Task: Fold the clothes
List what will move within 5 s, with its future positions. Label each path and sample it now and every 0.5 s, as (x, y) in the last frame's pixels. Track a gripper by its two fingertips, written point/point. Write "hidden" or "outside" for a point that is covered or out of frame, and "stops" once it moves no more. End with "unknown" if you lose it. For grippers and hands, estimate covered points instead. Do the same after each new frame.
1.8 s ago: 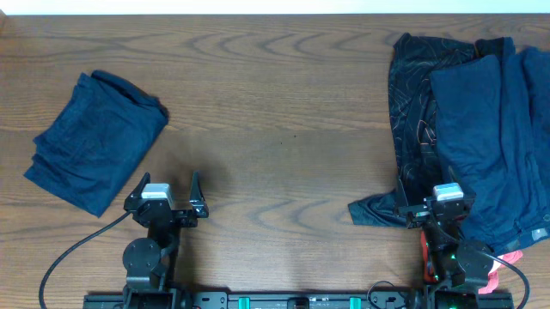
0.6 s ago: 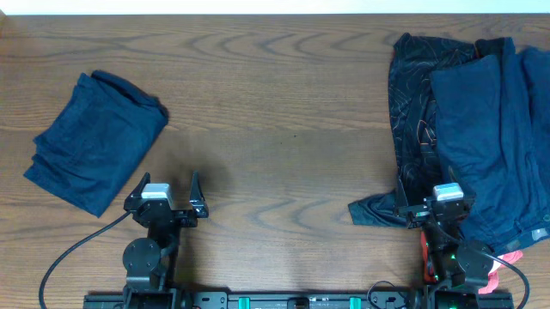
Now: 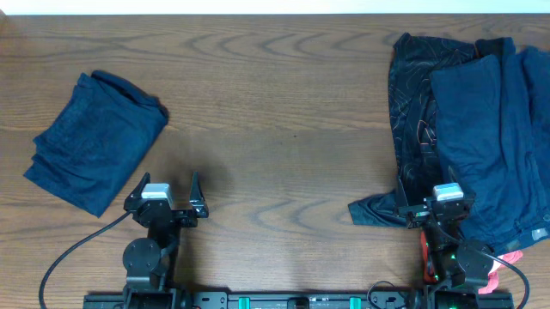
navy blue shorts: (496, 146) (496, 146) (496, 146) (496, 146) (498, 142) (447, 124) (399, 116) (390, 118) (388, 118) (366, 126) (313, 124)
robot's left gripper: (150, 172)/(195, 172) (153, 175)/(196, 174) (149, 157)/(195, 153) (160, 151)/(202, 147) (162, 151)/(203, 147) (162, 151)/(203, 146) (173, 150)/(213, 147) (235, 161)/(272, 159) (309, 193)/(340, 193) (285, 203)/(285, 204) (121, 106)/(122, 105)
robot's right gripper: (399, 175)/(448, 168) (403, 173)/(451, 170) (427, 134)/(477, 140) (434, 108)/(465, 115) (452, 112)/(452, 112) (362, 41)/(362, 41) (268, 84)/(291, 75) (398, 86)/(437, 89) (447, 100)/(488, 111) (447, 102)/(487, 112) (445, 107)/(486, 118)

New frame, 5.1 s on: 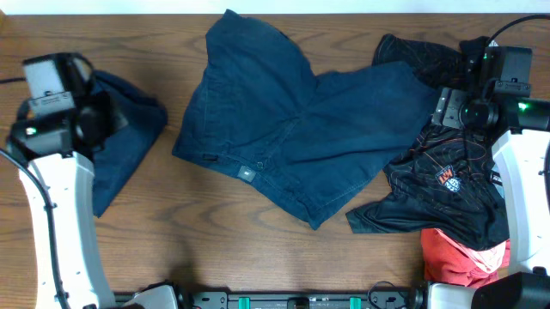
navy blue shorts: (297, 124) (297, 124) (297, 124) (279, 124) (260, 126) (244, 128) (241, 128) (243, 126) (245, 125) stops
folded navy garment: (96, 142) (96, 142) (96, 142) (89, 141) (78, 141) (69, 141) stops
robot's left gripper: (101, 114)/(102, 113) (163, 141)/(188, 130) (171, 147)/(196, 138) (175, 139)/(175, 139) (110, 108)/(111, 108) (136, 127)/(172, 111) (178, 187)/(216, 172) (193, 229)/(225, 204) (224, 220)/(247, 199) (239, 241)/(262, 217) (235, 230)/(253, 203)
robot's right gripper: (442, 108)/(482, 118) (433, 111)/(474, 120) (432, 114)/(474, 123) (432, 115)/(473, 124) (430, 120)/(472, 129) (389, 134)/(426, 140) (331, 159)/(360, 163) (361, 149)/(361, 149) (379, 134)/(379, 134) stops

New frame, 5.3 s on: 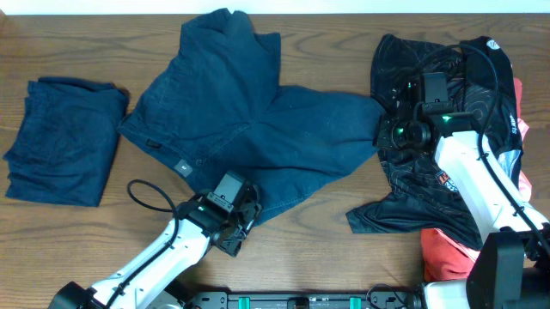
navy blue shorts: (247, 124) (258, 124) (272, 124) (305, 142) (289, 143) (250, 150) (238, 151) (235, 150) (251, 148) (264, 147) (269, 147)
robot's left gripper: (243, 236)/(260, 209) (246, 221)/(247, 220) (237, 191)/(238, 190) (211, 185)/(212, 185) (182, 162)/(183, 161) (155, 149)/(156, 149) (126, 175)/(148, 148) (123, 200)/(151, 169) (145, 201)/(172, 172) (163, 186)/(192, 160) (192, 178)/(194, 177)
robot's right gripper: (379, 137)/(380, 137) (380, 140)/(380, 140) (410, 142)/(410, 142) (436, 130)/(436, 130) (379, 78)/(379, 78) (316, 89)/(316, 89) (280, 112)/(311, 95) (299, 140)/(316, 133) (335, 154)/(354, 150) (357, 151)/(384, 149) (343, 132)/(362, 131)

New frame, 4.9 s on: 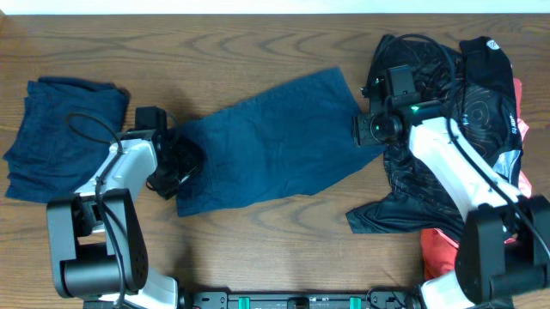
navy blue shorts: (272, 146) (260, 149) (234, 157) (272, 148) (320, 141) (337, 138) (339, 138) (313, 154) (269, 179) (266, 181) (262, 175)
robot's left gripper: (182, 184)/(198, 170) (184, 169)/(185, 168) (182, 142)/(183, 141) (220, 132)/(221, 132) (310, 120)/(312, 119) (349, 112)/(369, 111) (275, 106)/(298, 97) (292, 139)/(293, 139) (220, 158)/(240, 149) (200, 142)/(237, 133) (228, 144)/(252, 144)
robot's right gripper: (352, 131)/(376, 129) (294, 162)/(307, 158) (214, 196)/(224, 187) (302, 139)/(322, 137) (359, 143)/(385, 144) (384, 133)/(413, 137) (362, 142)/(388, 142) (357, 144)/(383, 144) (360, 144)/(388, 143) stops

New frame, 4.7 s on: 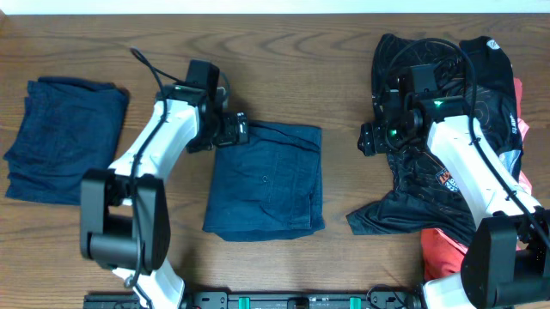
navy blue shorts: (266, 181) (259, 170) (148, 99) (96, 126) (74, 139) (67, 140) stops
folded navy garment: (65, 142) (65, 142) (65, 142) (52, 151) (45, 155) stops
robot's left gripper: (212, 141)/(248, 137) (239, 137)/(240, 137) (92, 74)/(93, 73) (14, 136)/(17, 132) outside/(5, 129) (102, 99)/(134, 78) (197, 151)/(236, 149) (182, 146)/(230, 152) (162, 192)/(211, 200) (162, 197)/(211, 205) (162, 197)/(211, 205)
robot's right gripper: (361, 145)/(388, 144) (361, 146)/(388, 145) (361, 146)/(388, 145) (361, 146)/(388, 145) (361, 146)/(389, 146) (355, 132)/(390, 133) (367, 150)/(406, 157) (382, 148)/(427, 151) (398, 192)/(445, 198) (400, 217)/(447, 224) (414, 193)/(463, 198)

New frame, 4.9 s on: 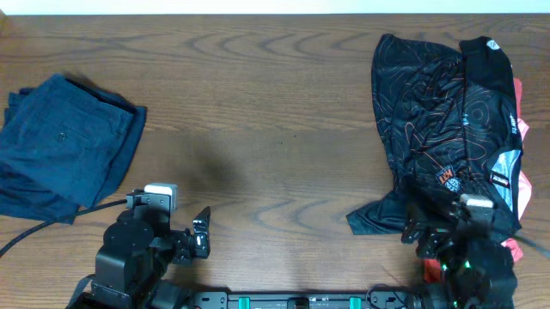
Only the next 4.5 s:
robot's left gripper: (162, 197)/(211, 205) (162, 197)/(210, 205) (162, 197)/(210, 205) (162, 197)/(210, 205) (149, 203)/(198, 205) (159, 210)/(203, 209) (156, 171)/(201, 172) stops
robot's right gripper: (411, 202)/(459, 209) (409, 170)/(456, 173) stops

